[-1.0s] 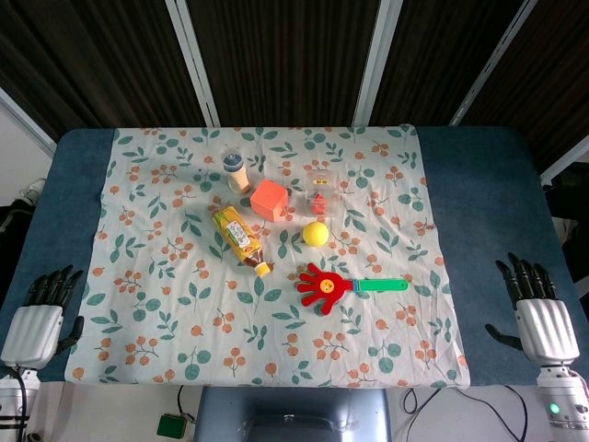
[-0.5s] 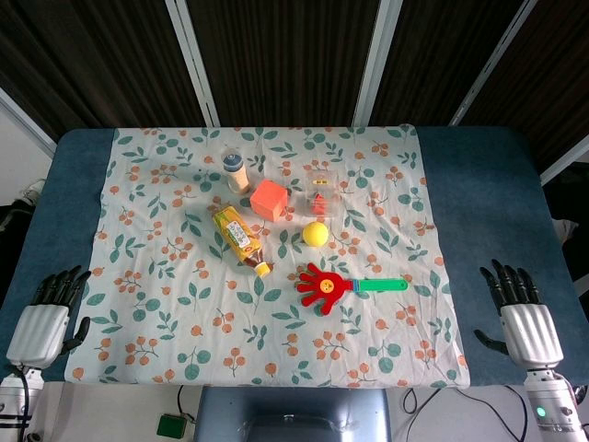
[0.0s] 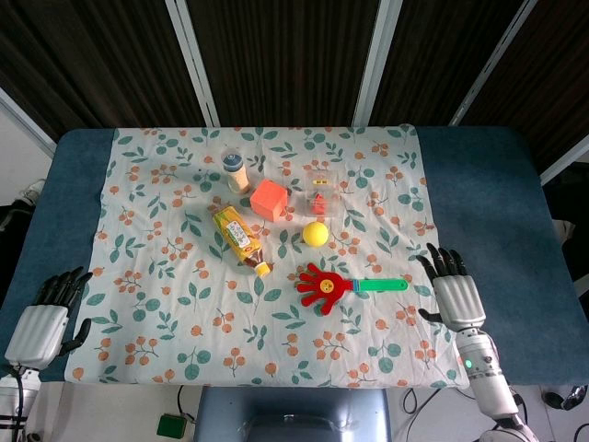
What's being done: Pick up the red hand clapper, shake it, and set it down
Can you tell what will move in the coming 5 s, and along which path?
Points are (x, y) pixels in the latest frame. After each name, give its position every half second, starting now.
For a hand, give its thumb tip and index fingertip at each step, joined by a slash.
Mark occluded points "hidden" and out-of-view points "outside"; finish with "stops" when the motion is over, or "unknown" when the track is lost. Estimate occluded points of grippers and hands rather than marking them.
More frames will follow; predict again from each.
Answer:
red hand clapper with green handle: (346, 287) (346, 287) (346, 287) (346, 287) (345, 286) (338, 280) (331, 269) (333, 262) (311, 293) (313, 283) (334, 264)
right robot hand: (421, 310)/(418, 257) (379, 292)/(377, 270) (368, 294)/(367, 275) (364, 293)/(364, 277) (362, 292)/(364, 277) (357, 286)/(358, 274) (351, 279)/(354, 270) (354, 279)/(358, 267) (337, 299)/(338, 288) (337, 294)/(341, 282) (358, 280)/(364, 267)

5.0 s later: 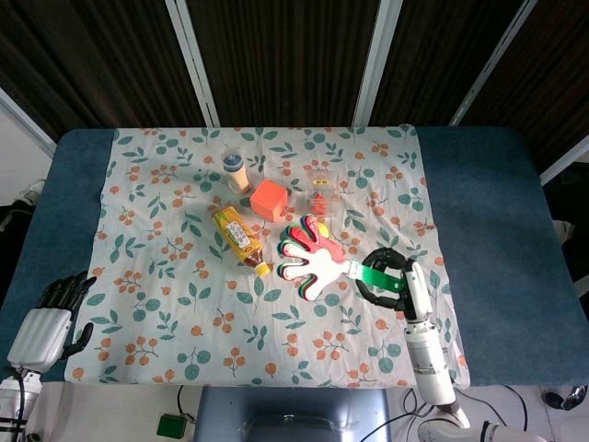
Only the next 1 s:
red hand clapper with green handle: (334, 264) (319, 285) (329, 298)
right robot hand: (358, 280)/(364, 267) (341, 293)/(343, 283) (354, 306)/(350, 260)

